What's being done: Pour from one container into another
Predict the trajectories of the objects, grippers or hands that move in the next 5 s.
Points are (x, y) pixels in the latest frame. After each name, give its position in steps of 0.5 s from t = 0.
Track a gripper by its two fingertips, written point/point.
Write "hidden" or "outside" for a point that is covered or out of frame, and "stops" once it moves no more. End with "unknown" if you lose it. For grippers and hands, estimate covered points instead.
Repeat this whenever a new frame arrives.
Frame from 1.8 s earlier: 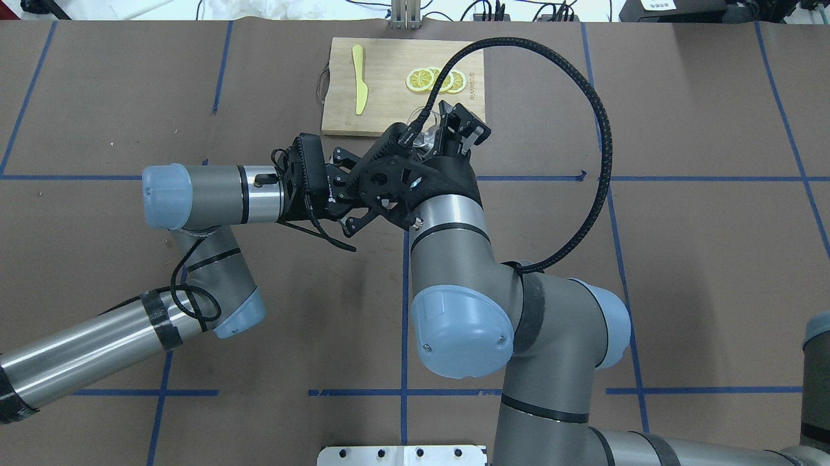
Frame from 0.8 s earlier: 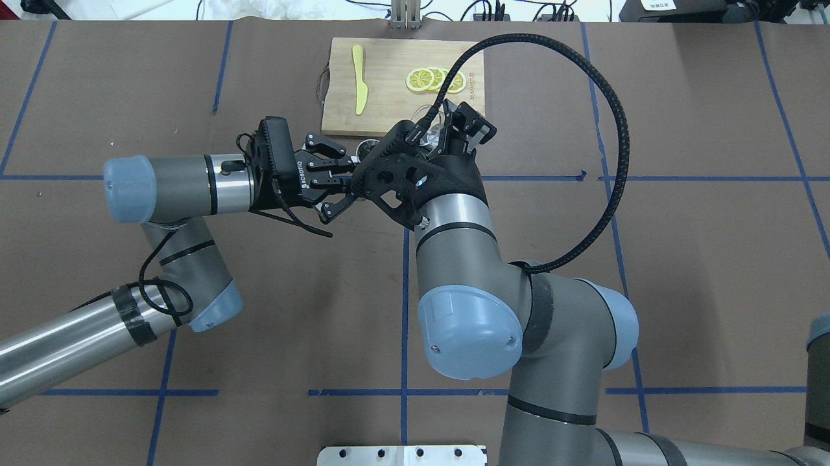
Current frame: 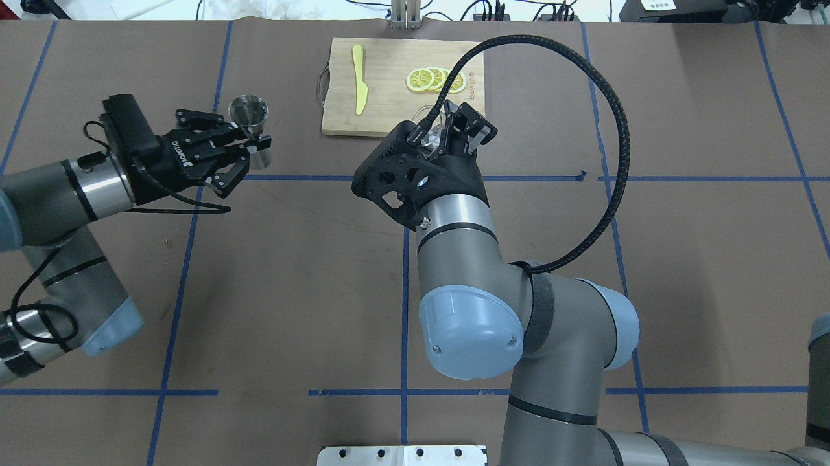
steel double-cone jigger: (253, 131) (151, 107) (117, 115) (92, 129) (81, 147) (99, 176) (70, 171) (72, 181) (78, 183) (82, 188) (104, 206)
robot's left gripper: (262, 129)/(270, 139) (162, 102)/(172, 109) (95, 72)/(107, 76) (78, 105)/(91, 108) (83, 139)/(95, 143) (108, 171)/(120, 174) (73, 161)/(86, 163) (84, 179)/(99, 182) (87, 176)/(101, 178) (87, 180)/(101, 182) (109, 200)/(123, 202)

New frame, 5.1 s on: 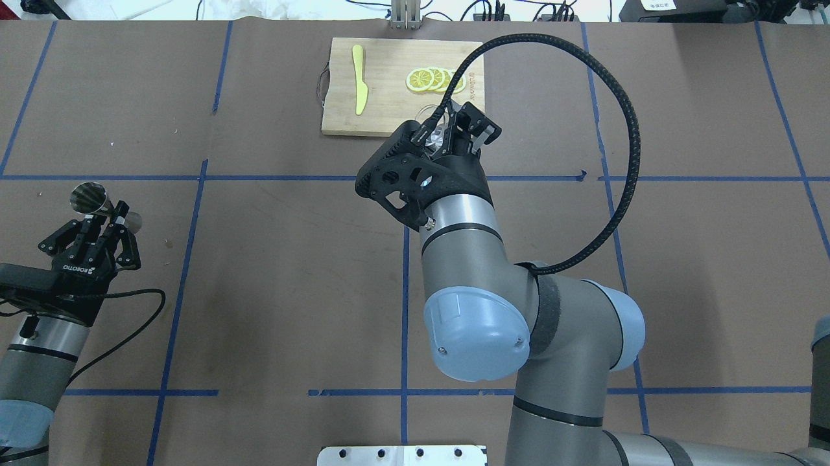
steel double-cone jigger: (106, 208) (115, 225) (128, 242) (138, 248) (140, 250) (137, 251) (133, 250) (132, 250) (136, 253) (139, 256) (142, 258)
robot's left gripper: (110, 201)/(123, 203) (120, 216)/(133, 219) (131, 233)/(143, 235) (148, 241)/(160, 244) (147, 244)/(159, 246) (142, 244)/(153, 246) (137, 243)/(149, 245) (138, 244)/(149, 246) (138, 244)/(151, 247) (135, 245)/(154, 249) (133, 247)/(157, 251)

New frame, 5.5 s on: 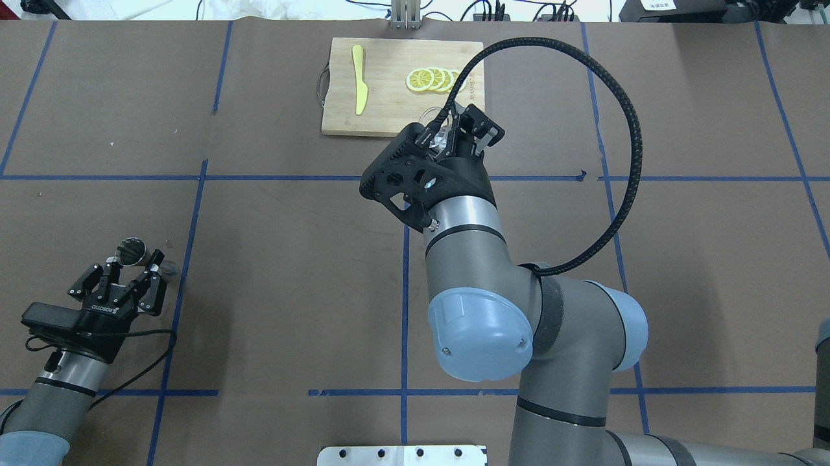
robot's left gripper: (131, 247)/(159, 252) (121, 247)/(164, 255) (113, 243)/(164, 252) (101, 233)/(154, 244) (82, 224)/(134, 242) (48, 200)/(97, 232) outside/(32, 201) outside/(1, 190) outside outside outside

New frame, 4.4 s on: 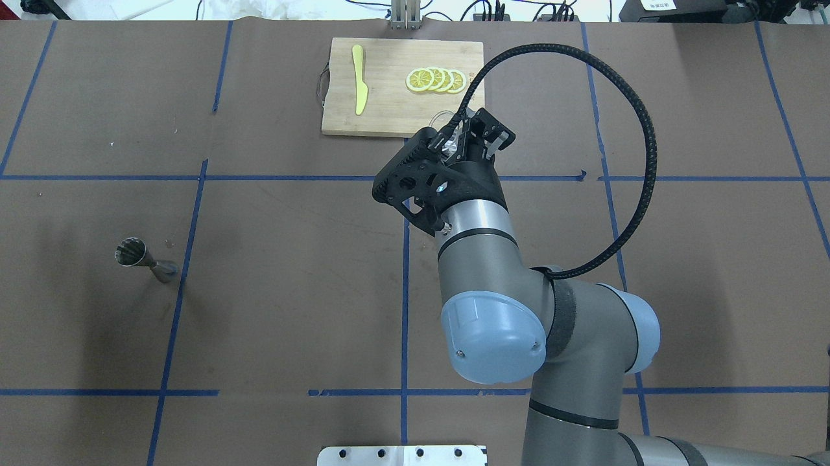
small clear glass cup: (447, 131) (449, 131) (450, 130) (451, 129) (462, 135) (493, 149) (524, 164) (555, 180) (585, 199) (615, 217) (639, 235)
robot's right gripper: (441, 129)/(466, 104) (442, 129)/(468, 104) (443, 129)/(469, 103) (443, 128)/(469, 103) (447, 130)/(473, 105) (468, 140)/(497, 119) (502, 155)/(533, 140) (547, 174)/(578, 165) (595, 198)/(623, 193) (615, 211)/(641, 209) (619, 217)/(645, 216)

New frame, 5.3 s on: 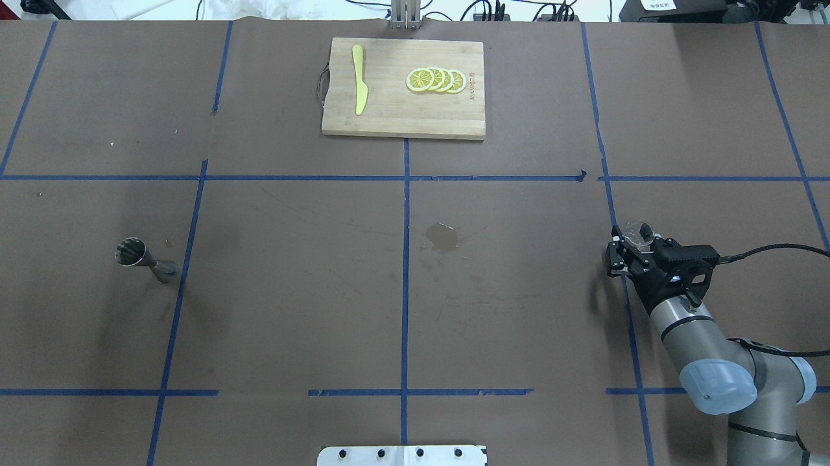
robot's right gripper: (615, 225)/(640, 224) (611, 235)/(636, 234) (612, 235)/(637, 233) (604, 239)/(650, 237) (601, 239)/(648, 236) (609, 232)/(657, 230) (622, 214)/(673, 210) (635, 193)/(685, 185) (710, 165)/(758, 151) outside outside

